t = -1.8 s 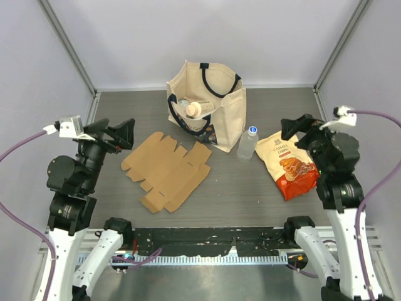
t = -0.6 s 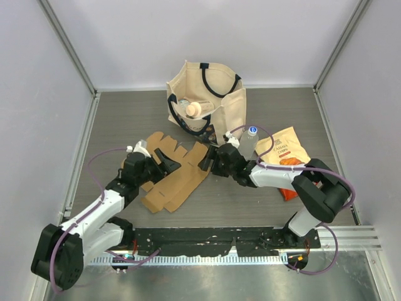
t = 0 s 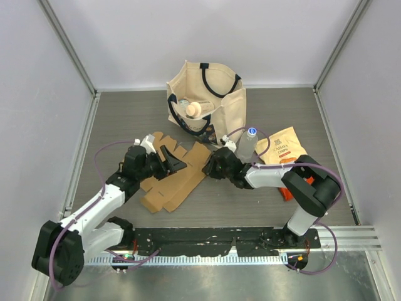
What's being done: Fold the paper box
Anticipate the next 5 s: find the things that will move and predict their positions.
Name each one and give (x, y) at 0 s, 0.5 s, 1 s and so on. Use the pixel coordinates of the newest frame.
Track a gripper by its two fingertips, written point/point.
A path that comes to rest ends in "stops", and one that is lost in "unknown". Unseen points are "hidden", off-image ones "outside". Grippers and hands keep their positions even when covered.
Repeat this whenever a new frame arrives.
brown cardboard box blank: (167, 171) (177, 169) (184, 170) (187, 169) (182, 165) (170, 164) (159, 163) (165, 158) (173, 158) (173, 160) (176, 162)
robot's left gripper: (176, 170)/(186, 165) (187, 177)/(199, 174) (200, 169)/(212, 171) (200, 173)/(214, 180) (204, 176)/(216, 185) (200, 173)/(201, 173) (163, 153)/(163, 153) (163, 132)/(164, 132) (164, 126)/(164, 126) stops
robot's right gripper: (203, 170)/(206, 171) (213, 172)/(213, 172) (223, 173)/(223, 173) (224, 169)/(224, 169) (221, 165)/(221, 165) (207, 162)/(219, 164) (202, 155)/(215, 149) (184, 171)/(197, 161) (178, 175)/(192, 162) (174, 160)/(187, 153) (183, 153)/(184, 153)

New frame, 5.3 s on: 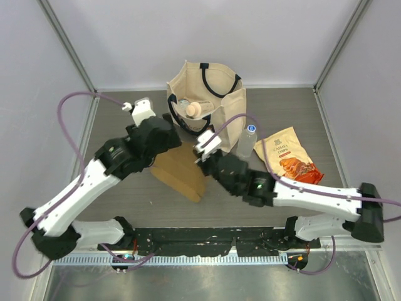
brown cardboard box blank: (180, 166) (199, 171) (202, 182) (202, 183) (196, 179) (191, 178) (186, 181) (193, 174) (200, 174) (200, 179) (199, 185)
robot's left gripper: (154, 141)/(177, 134) (159, 129)/(181, 141) (167, 139)/(183, 153) (177, 146)/(179, 148) (178, 147)/(178, 147) (179, 147)/(180, 147) (180, 146)/(192, 151) (185, 146)/(199, 152) (165, 149)/(185, 152) (177, 153)/(189, 154) (181, 164)/(193, 164)
robot's right gripper: (195, 149)/(195, 149) (218, 159)/(218, 158) (222, 170)/(223, 169) (224, 169)/(224, 169) (206, 158)/(213, 151) (192, 155)/(194, 152) (191, 152)/(191, 152) (201, 149)/(201, 149) (210, 150)/(211, 150) (209, 151)/(209, 151) (204, 154)/(204, 154)

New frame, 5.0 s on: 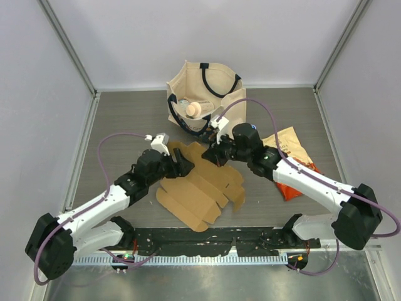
brown cardboard box blank: (199, 185) (200, 191) (200, 194) (198, 195) (196, 195) (192, 191) (190, 182) (188, 182) (192, 179) (197, 179) (201, 181)
robot's left gripper: (180, 165)/(193, 164) (172, 167)/(183, 166) (177, 159)/(185, 159) (181, 157)/(185, 158) (184, 158)/(186, 159) (177, 153)/(177, 153) (172, 149)/(172, 149) (171, 149)/(171, 149) (170, 150)/(171, 150) (161, 155)/(172, 154) (147, 165)/(153, 161)
robot's right gripper: (203, 155)/(203, 155) (200, 162)/(200, 162) (200, 163)/(200, 163) (197, 164)/(197, 164) (196, 164)/(196, 163) (197, 160)/(206, 153) (196, 146)/(204, 154) (193, 149)/(195, 159) (196, 152)/(196, 155) (207, 161)/(207, 161) (211, 161)/(211, 161)

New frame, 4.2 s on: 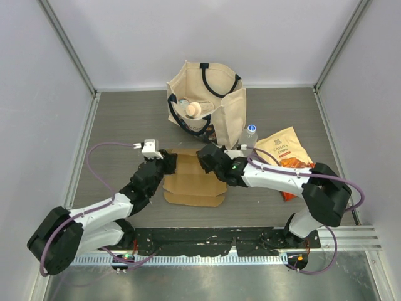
brown cardboard box blank: (195, 177) (199, 180) (202, 182) (206, 184) (208, 186) (210, 187) (210, 188) (210, 189) stops
robot's left gripper: (172, 153)/(176, 153) (148, 162)/(159, 157) (158, 163)/(163, 160) (178, 165)/(180, 164) (178, 169)/(182, 168) (177, 175)/(183, 174) (178, 176)/(184, 176) (180, 179)/(187, 179) (181, 182)/(187, 183) (183, 183)/(190, 185) (182, 177)/(190, 179)
robot's right gripper: (198, 154)/(198, 154) (209, 161)/(209, 161) (211, 160)/(211, 161) (210, 161)/(210, 161) (212, 163)/(212, 163) (213, 164)/(213, 164) (212, 165)/(212, 165) (213, 166)/(213, 166) (213, 170)/(213, 170) stops

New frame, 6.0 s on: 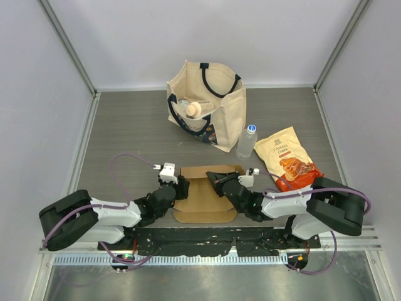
robot's left gripper: (178, 179)/(189, 181) (177, 181)/(185, 182) (180, 178)/(183, 178) (181, 174)/(182, 174) (176, 179)/(185, 178) (173, 179)/(181, 179) (177, 175)/(182, 174) (171, 183)/(188, 183) (171, 170)/(182, 166) (175, 169)/(186, 166) (172, 171)/(182, 169)
robot's right gripper: (208, 174)/(208, 174) (207, 174)/(208, 174) (205, 174)/(205, 174) (206, 172)/(206, 172) (205, 173)/(205, 174) (205, 174)/(205, 174) (204, 172)/(204, 172) (203, 173)/(204, 173) (203, 173)/(203, 175) (212, 181)/(224, 181) (223, 166)/(236, 166)

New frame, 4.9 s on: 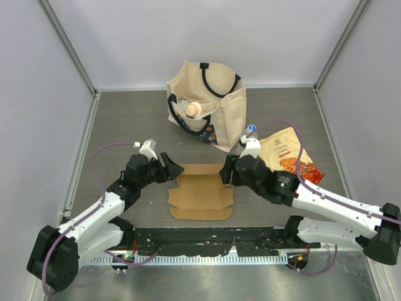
robot's left gripper: (172, 170)/(182, 168) (172, 172)/(182, 171) (169, 179)/(179, 180) (176, 175)/(181, 176) (180, 175)/(181, 175) (179, 174)/(180, 174) (177, 174)/(179, 174) (177, 174)/(178, 174) (176, 175)/(177, 175) (174, 176)/(175, 176) (171, 173)/(172, 173)
robot's right gripper: (221, 172)/(235, 171) (219, 168)/(228, 169) (217, 168)/(226, 170) (217, 167)/(223, 169) (220, 171)/(220, 171) (229, 175)/(233, 176) (234, 185)/(234, 185) (234, 182)/(234, 182) (220, 181)/(220, 181) (216, 181)/(216, 181) (224, 174)/(233, 172)

